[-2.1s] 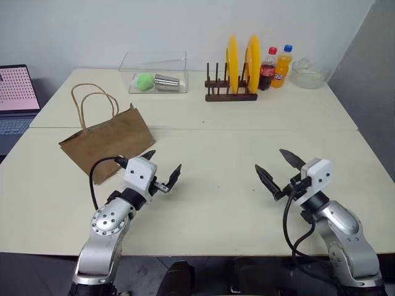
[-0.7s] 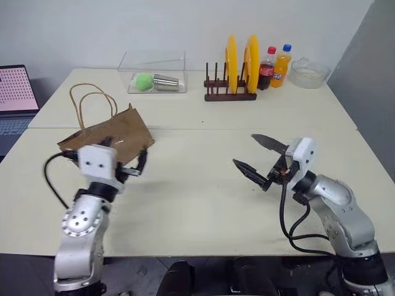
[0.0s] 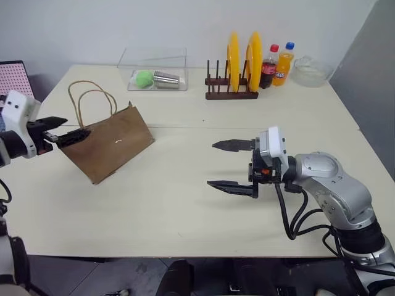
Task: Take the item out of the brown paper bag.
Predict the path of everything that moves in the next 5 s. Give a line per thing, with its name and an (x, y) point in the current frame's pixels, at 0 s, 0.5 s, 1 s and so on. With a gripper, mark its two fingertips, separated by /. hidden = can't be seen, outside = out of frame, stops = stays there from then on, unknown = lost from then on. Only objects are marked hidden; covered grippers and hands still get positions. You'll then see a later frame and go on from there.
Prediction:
brown paper bag: (107, 141) (110, 139) (116, 133) (169, 125) (209, 125) (218, 131) (217, 129) stops
left gripper: (68, 120)/(91, 131) (88, 122)/(102, 132) (105, 126)/(106, 128) (159, 114)/(159, 117) (200, 114)/(200, 116) (208, 116)/(209, 121) (197, 94)/(200, 110) (186, 72)/(192, 99) (161, 99)/(177, 120) (148, 140)/(172, 155) (161, 147)/(186, 165)
right gripper: (212, 146)/(207, 182) (212, 144)/(208, 183) (217, 146)/(212, 184) (245, 145)/(230, 175) (261, 160)/(240, 185) (263, 162)/(240, 185) (261, 153)/(238, 178) (260, 144)/(236, 171) (264, 120)/(241, 147) (266, 96)/(246, 119) (251, 87)/(244, 100)

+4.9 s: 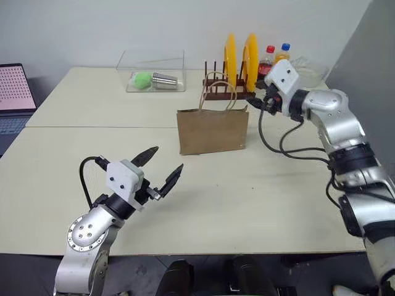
brown paper bag: (215, 128) (215, 128) (218, 155) (222, 169) (225, 168) stops
left gripper: (159, 147)/(183, 163) (172, 150)/(194, 169) (174, 161)/(194, 183) (182, 169)/(195, 197) (204, 175)/(205, 210) (232, 186)/(225, 217) (235, 196)/(227, 217) (233, 196)/(224, 217) (231, 196)/(220, 216) (235, 192)/(225, 215) (236, 199)/(233, 205)
right gripper: (254, 84)/(246, 99) (240, 102)/(238, 107) (237, 130)/(237, 133) (239, 152)/(239, 159) (248, 176)/(244, 191) (258, 204)/(250, 224) (262, 210)/(252, 230) (263, 208)/(252, 228) (263, 206)/(252, 227) stops

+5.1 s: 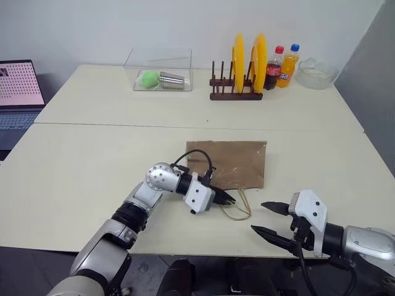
brown paper bag: (226, 168) (226, 163) (225, 158) (226, 157) (232, 152) (236, 147) (234, 150) (233, 152) (233, 152) (232, 153) (230, 149)
left gripper: (236, 200)/(235, 203) (238, 184)/(236, 187) (239, 170)/(238, 173) (240, 147)/(240, 149) (243, 112)/(243, 114) (239, 77)/(239, 80) (244, 87)/(243, 89) (247, 95)/(246, 97) (246, 93)/(246, 96) (245, 92)/(244, 95) (237, 94)/(236, 96)
right gripper: (260, 204)/(251, 226) (252, 203)/(245, 220) (241, 202)/(238, 213) (239, 209)/(239, 211) (243, 209)/(243, 211) (244, 211)/(244, 213) (244, 182)/(240, 194) (241, 157)/(235, 178) (225, 148)/(223, 174) (213, 142)/(214, 171) (211, 141)/(212, 169)

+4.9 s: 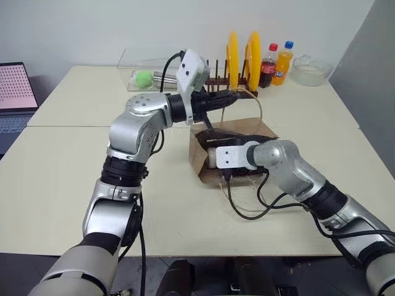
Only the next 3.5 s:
brown paper bag: (231, 151) (225, 143) (230, 142) (224, 141) (224, 141) (225, 140) (227, 134) (225, 131)
white labelled jar: (226, 157) (215, 144) (302, 63) (300, 145) (296, 155) (296, 156) stops
left gripper: (240, 94)/(239, 97) (225, 92)/(225, 95) (225, 94)/(224, 97) (226, 94)/(225, 97) (225, 97)/(225, 100) (227, 94)/(226, 96) (224, 79)/(226, 85) (203, 75)/(213, 96)
right gripper: (212, 144)/(213, 171) (207, 129)/(207, 162) (306, 52)/(288, 83) (301, 135)/(297, 156) (298, 143)/(295, 165) (298, 140)/(290, 167) (286, 148)/(265, 173) (276, 141)/(249, 159)

